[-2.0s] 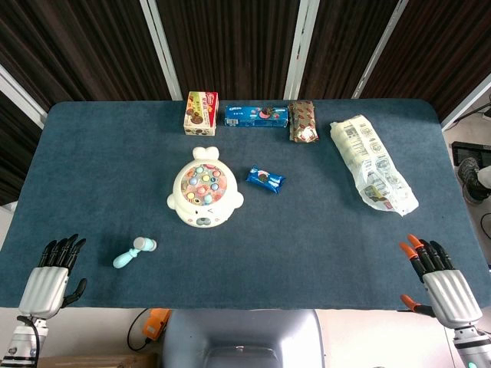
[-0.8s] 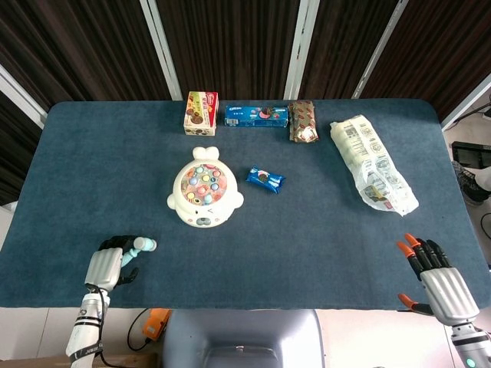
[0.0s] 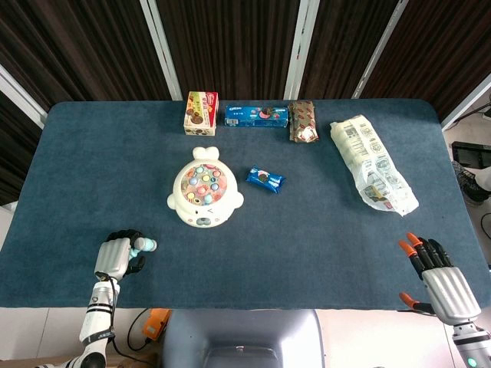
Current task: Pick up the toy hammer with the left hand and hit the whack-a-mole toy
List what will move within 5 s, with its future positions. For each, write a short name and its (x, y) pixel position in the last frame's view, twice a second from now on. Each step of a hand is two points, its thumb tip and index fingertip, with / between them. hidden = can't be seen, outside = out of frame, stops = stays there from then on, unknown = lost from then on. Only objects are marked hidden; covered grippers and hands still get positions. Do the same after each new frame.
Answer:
light blue toy hammer: (135, 252) (134, 253) (133, 252) (133, 251) (133, 250) (133, 249) (134, 248) (132, 240) (133, 223) (158, 200) (182, 186)
left robot hand: (143, 257)/(143, 235) (137, 255)/(137, 238) (136, 256)/(135, 238) (135, 256)/(134, 238) (135, 255)/(134, 238) (134, 254)/(135, 239) (134, 253)/(134, 239) (134, 245)/(131, 231) (134, 229)/(128, 213) (160, 206)/(156, 190) (182, 192)/(180, 177)

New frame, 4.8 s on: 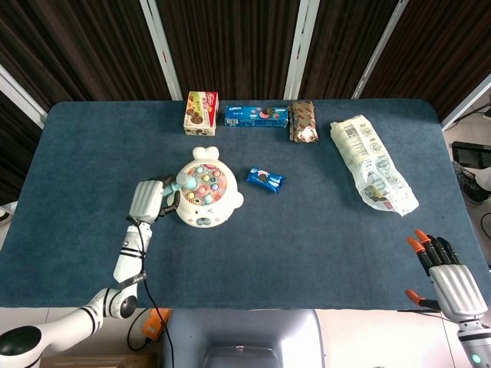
light blue toy hammer: (177, 186) (190, 186) (193, 187) (188, 179) (188, 177) (188, 179) (159, 208) (156, 215) (154, 222) (155, 228) (160, 227)
left robot hand: (178, 192)/(175, 177) (187, 192)/(186, 178) (190, 194)/(190, 180) (187, 186)/(185, 170) (186, 184)/(185, 169) (186, 187)/(184, 171) (156, 214)/(156, 201) (154, 221)/(155, 207) (153, 228)/(154, 213) (154, 233)/(155, 215) (161, 232)/(157, 215)

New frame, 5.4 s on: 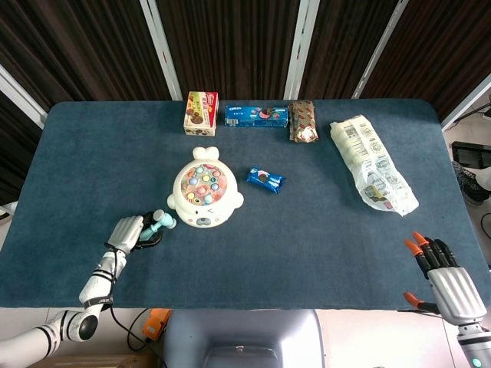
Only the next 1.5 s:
left robot hand: (161, 232)/(155, 214) (160, 232)/(157, 213) (158, 232)/(156, 211) (120, 246)/(124, 209)

